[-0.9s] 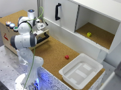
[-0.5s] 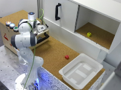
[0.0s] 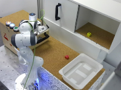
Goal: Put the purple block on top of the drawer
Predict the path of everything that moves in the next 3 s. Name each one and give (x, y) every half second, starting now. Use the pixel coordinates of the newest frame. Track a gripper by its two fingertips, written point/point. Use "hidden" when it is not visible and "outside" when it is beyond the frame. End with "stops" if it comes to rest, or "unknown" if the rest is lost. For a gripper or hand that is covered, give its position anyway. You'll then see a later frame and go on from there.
purple block: (35, 35) (33, 29) (32, 25) hidden hidden hidden hidden
gripper: (38, 32)/(34, 35) (36, 28)/(34, 30) (30, 20)/(28, 21) (28, 20)/(26, 21) (27, 19)/(25, 20) (29, 18)/(23, 21) (29, 18)/(23, 21)

